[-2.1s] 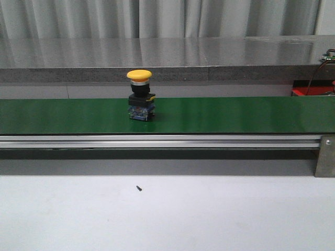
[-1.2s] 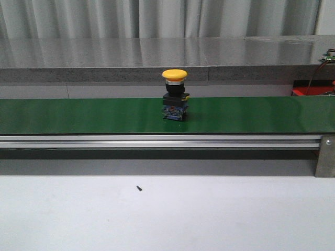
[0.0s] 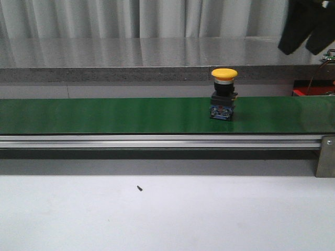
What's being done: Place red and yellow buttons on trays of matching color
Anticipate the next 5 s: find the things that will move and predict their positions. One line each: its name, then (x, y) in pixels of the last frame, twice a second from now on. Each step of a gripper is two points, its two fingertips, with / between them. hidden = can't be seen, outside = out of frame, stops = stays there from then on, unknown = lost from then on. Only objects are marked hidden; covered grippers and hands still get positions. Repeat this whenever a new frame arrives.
yellow push button: (224, 95) (244, 95) (264, 89) (281, 80) hidden hidden hidden hidden hidden hidden hidden
robot's right gripper: (292, 50)/(316, 52) (252, 56)/(281, 53) (248, 99)/(272, 95) (274, 81)/(291, 78) outside outside outside outside outside outside outside

